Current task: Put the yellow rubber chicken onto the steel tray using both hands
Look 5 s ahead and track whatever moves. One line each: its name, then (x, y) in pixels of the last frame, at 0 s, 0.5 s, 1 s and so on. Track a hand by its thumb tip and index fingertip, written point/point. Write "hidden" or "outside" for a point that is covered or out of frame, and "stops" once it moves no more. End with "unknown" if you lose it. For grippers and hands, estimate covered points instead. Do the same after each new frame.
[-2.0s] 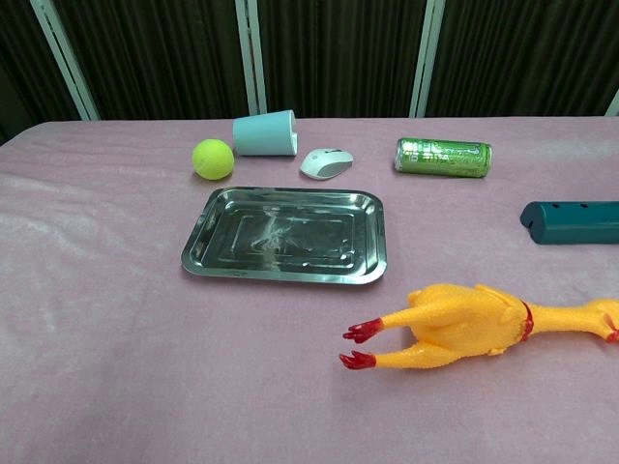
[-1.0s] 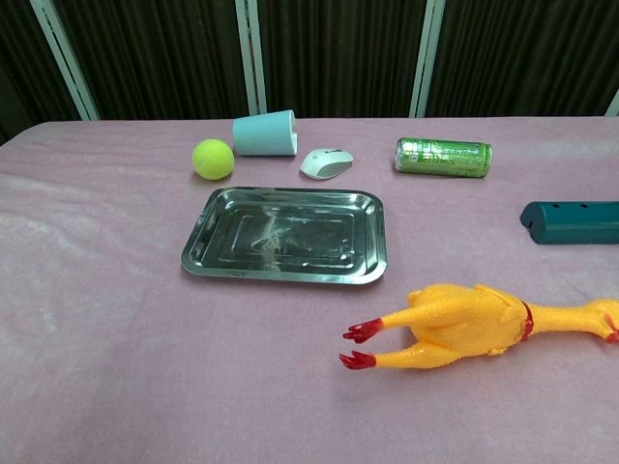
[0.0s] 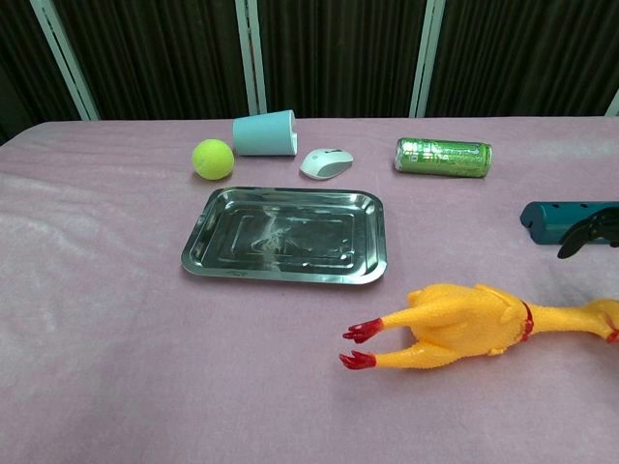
yellow rubber chicken: (486, 326) (486, 326) (486, 326) (478, 319) (472, 288) (467, 271) (432, 251) (415, 241) (402, 221) (406, 218) (405, 222)
left robot hand: outside outside outside outside outside outside (205, 244)/(270, 112) (268, 262)/(330, 130) (331, 273)/(378, 163) (359, 262)/(394, 163) (356, 249)/(386, 184)
right robot hand: (617, 307)/(561, 255) (602, 342)/(545, 292) (583, 345)/(535, 302) (567, 345)/(543, 315) (572, 305)/(548, 278) (576, 281)/(548, 258) (529, 243)/(501, 222) (505, 222)/(484, 206) (497, 202)/(477, 186) stops

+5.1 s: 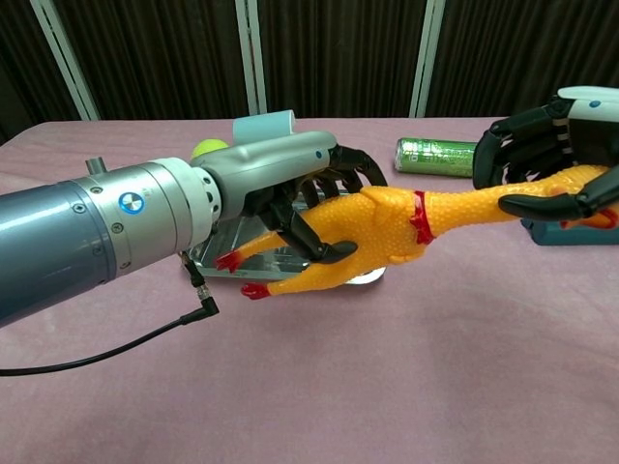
yellow rubber chicken: (404, 223) (408, 209) (412, 205) (412, 202) (412, 198) (417, 196) (427, 198) (395, 168) (339, 163) (307, 180) (292, 194)
left robot hand: (355, 246)/(384, 188) (361, 224)/(380, 173) (366, 237)/(384, 135) (369, 228)/(383, 158) (371, 215)/(379, 160) (362, 211)/(374, 134) (351, 209)/(368, 92) (200, 171)/(224, 46) (68, 168)/(91, 40) (30, 180)/(49, 60) (28, 186)/(45, 73)
right robot hand: (500, 202)/(481, 188) (504, 196)/(486, 180) (510, 190)/(492, 175) (512, 189)/(493, 174) (513, 188)/(495, 173) (515, 187)/(497, 172) (522, 183)/(504, 168) (481, 154)/(468, 143) (408, 148)/(400, 140) (361, 165)/(356, 157) (347, 183)/(339, 171)

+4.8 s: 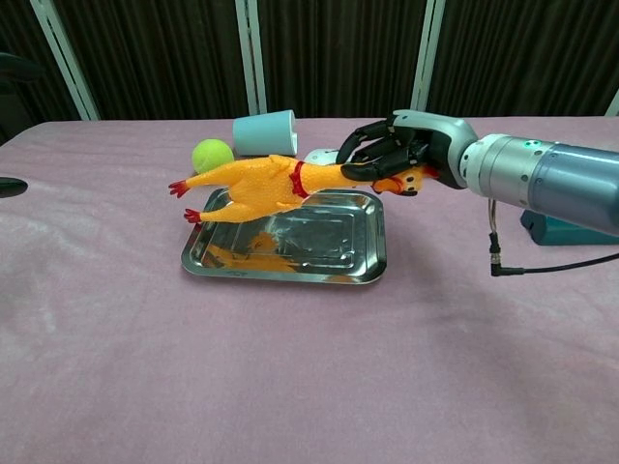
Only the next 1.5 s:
yellow rubber chicken: (292, 184) (291, 210) (293, 230) (293, 230)
right robot hand: (342, 170)/(339, 162) (354, 201)/(339, 184) (368, 206)/(355, 131) (485, 124)/(463, 86)

